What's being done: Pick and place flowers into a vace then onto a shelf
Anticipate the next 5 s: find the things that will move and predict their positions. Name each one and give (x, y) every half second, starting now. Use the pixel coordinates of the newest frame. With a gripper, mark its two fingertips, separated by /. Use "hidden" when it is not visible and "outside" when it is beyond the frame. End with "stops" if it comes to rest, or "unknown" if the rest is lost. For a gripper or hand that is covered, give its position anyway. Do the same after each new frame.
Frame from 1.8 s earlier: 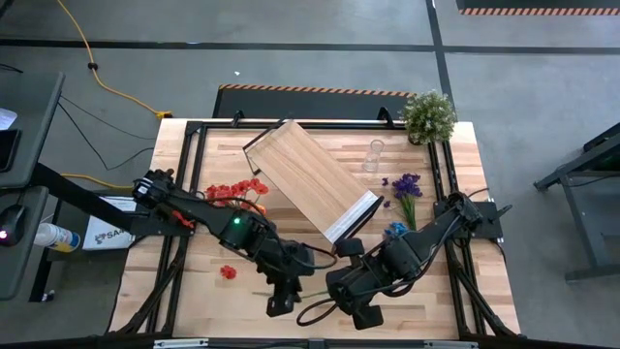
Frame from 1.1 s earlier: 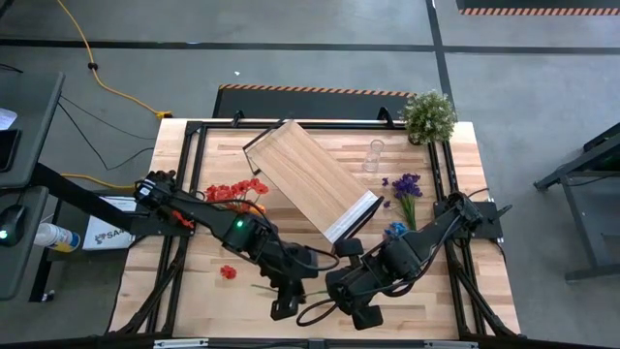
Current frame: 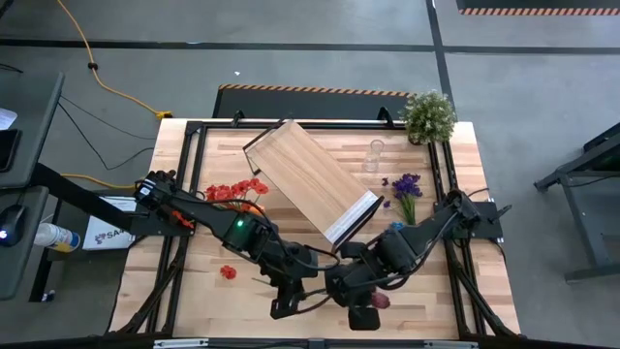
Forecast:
dark pink tulip: (323, 293) (318, 290) (312, 288) (320, 266) (327, 243) (335, 221) (345, 172) (365, 116) (372, 80) (387, 70) (387, 60)
robot's left gripper: (304, 298)/(304, 300) (299, 294)/(299, 296) (294, 290)/(294, 292) (287, 294)/(287, 296) (293, 272)/(293, 274) (299, 237)/(300, 239) (315, 193)/(316, 196) (328, 148)/(329, 150) (335, 121)/(335, 124) (342, 106)/(343, 108) (345, 98)/(346, 100)
robot's right gripper: (346, 299)/(346, 294) (346, 305)/(345, 295) (347, 306)/(346, 297) (350, 291)/(349, 280) (359, 263)/(360, 252) (369, 217)/(372, 206) (378, 197)/(382, 185) (382, 177)/(387, 166) (404, 128)/(411, 119) (421, 110)/(428, 102) (416, 109)/(421, 103)

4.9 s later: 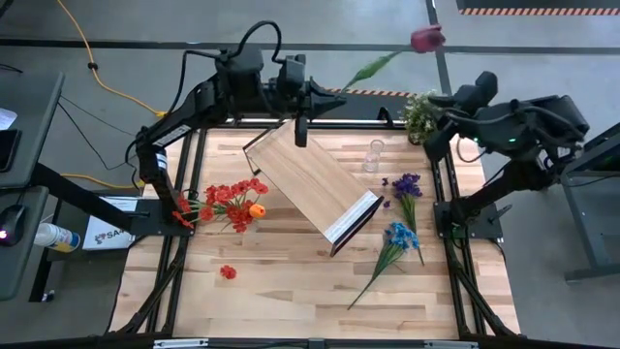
dark pink tulip: (387, 61) (385, 56) (384, 55) (391, 63) (399, 72) (404, 74) (407, 76) (409, 77) (415, 75) (423, 72) (431, 69)
robot's left gripper: (345, 99)/(345, 101) (344, 97)/(344, 99) (342, 89)/(342, 91) (353, 98)/(353, 100) (358, 101)/(358, 104) (365, 105)/(365, 108) (366, 106)/(366, 109) (366, 108)/(366, 110) (364, 110)/(364, 117) (351, 110)/(351, 125) (338, 111)/(340, 127)
robot's right gripper: (420, 105)/(425, 100) (401, 108)/(406, 102) (376, 107)/(379, 101) (369, 104)/(370, 96) (370, 101)/(370, 89) (369, 102)/(369, 88) (371, 98)/(370, 87) (371, 90)/(371, 89) (371, 87)/(371, 87) (380, 82)/(380, 82) (407, 70)/(407, 70)

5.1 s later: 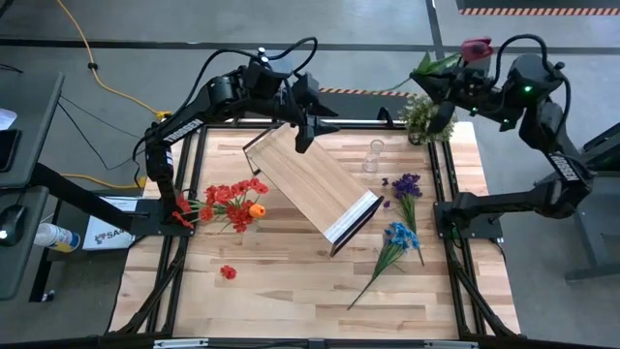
dark pink tulip: (433, 69) (405, 91) (384, 104) (374, 104) (369, 103) (374, 108) (377, 117) (380, 127) (378, 135) (373, 142) (372, 153)
robot's left gripper: (336, 113)/(338, 129) (328, 126)/(331, 139) (315, 138)/(319, 150) (315, 138)/(320, 151) (300, 128)/(305, 143) (296, 126)/(302, 141) (297, 126)/(303, 141) (299, 124)/(306, 139) stops
robot's right gripper: (409, 71)/(409, 71) (392, 96)/(392, 96) (383, 117)/(383, 117) (376, 114)/(376, 114) (369, 112)/(369, 112) (375, 111)/(375, 111) (384, 122)/(385, 122) (379, 131)/(379, 131) (379, 137)/(380, 136) (377, 138)/(382, 133) (376, 140)/(385, 131)

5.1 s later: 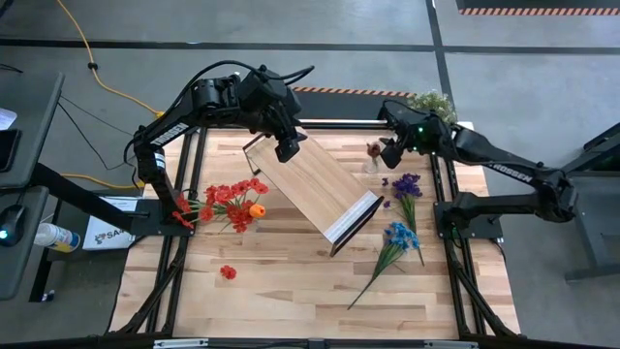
robot's left gripper: (300, 124)/(306, 138) (300, 124)/(306, 138) (300, 125)/(306, 140) (300, 147)/(304, 162) (288, 176)/(290, 194) (277, 209)/(277, 228) (256, 200)/(256, 220) (228, 172)/(227, 192) stops
robot's right gripper: (378, 138)/(387, 129) (404, 155)/(412, 146) (417, 183)/(426, 177) (420, 197)/(429, 191) (413, 211)/(421, 206) (410, 222)/(420, 214) (411, 212)/(423, 205) (406, 208)/(417, 204) (401, 217)/(412, 214) stops

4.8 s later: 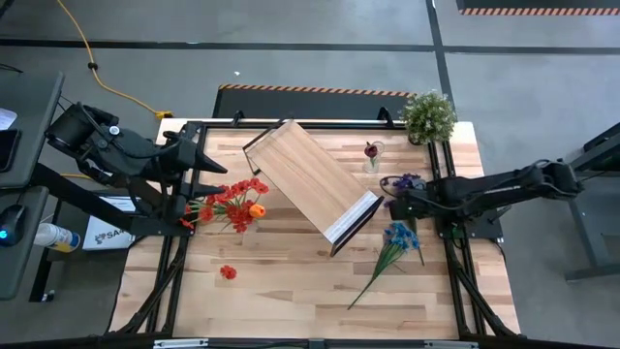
purple flower bunch: (407, 208) (406, 207) (403, 202) (408, 193) (415, 175) (424, 143) (425, 114) (417, 99) (407, 100) (397, 100) (389, 102)
robot's right gripper: (399, 214)/(410, 213) (399, 214)/(409, 213) (400, 205)/(400, 205) (400, 199)/(400, 199) (414, 179)/(414, 179) (421, 147)/(421, 147) (419, 122)/(419, 122) (407, 103)/(407, 103) (393, 105)/(393, 105) (389, 105)/(389, 105) (386, 107)/(386, 107)

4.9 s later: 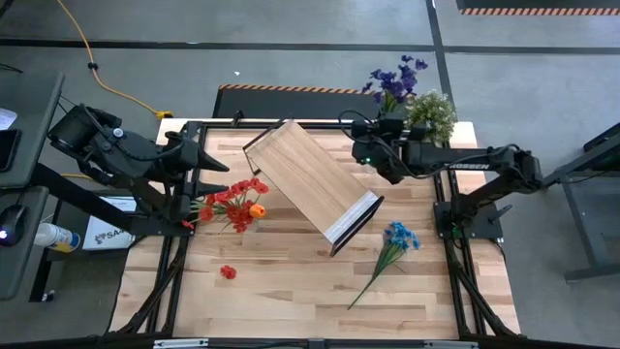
purple flower bunch: (389, 102) (386, 102) (384, 103) (384, 103) (387, 100) (388, 101) (387, 105) (387, 108) (384, 109) stops
robot's right gripper: (386, 107)/(386, 107) (386, 106)/(386, 107) (380, 108)/(381, 108) (382, 108)/(383, 108) (385, 105)/(386, 105) (386, 103)/(387, 104) (386, 103)/(387, 103) (384, 111)/(385, 111) (383, 113)/(386, 113) (379, 113)/(386, 114) (372, 119)/(383, 119)

